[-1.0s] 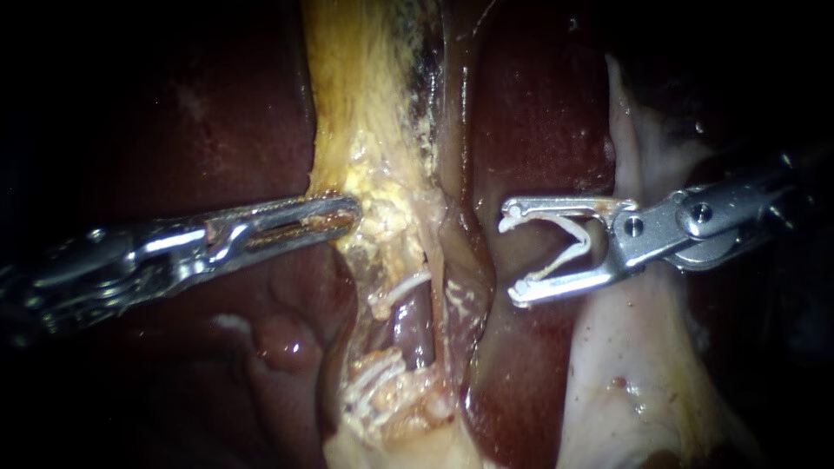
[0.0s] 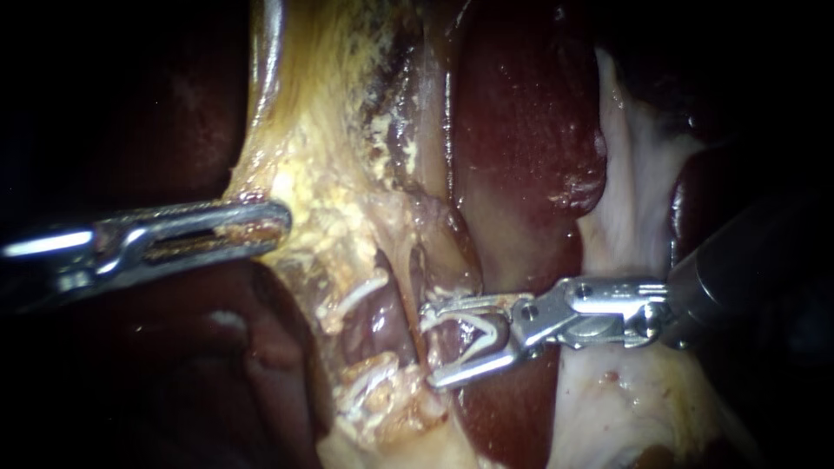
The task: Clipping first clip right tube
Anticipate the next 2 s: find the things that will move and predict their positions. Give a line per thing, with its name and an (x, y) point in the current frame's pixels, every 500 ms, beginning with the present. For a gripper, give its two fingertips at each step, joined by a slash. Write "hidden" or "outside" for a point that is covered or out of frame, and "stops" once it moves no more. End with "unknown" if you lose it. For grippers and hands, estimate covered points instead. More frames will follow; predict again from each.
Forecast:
white surgical clip: (460, 341) (442, 356) (424, 370) (413, 372) (414, 356)
right gripper (clip applier): (425, 309)/(433, 382) (404, 331)/(419, 398) (383, 354)/(405, 415) (371, 365)/(391, 410) (373, 360)/(379, 374)

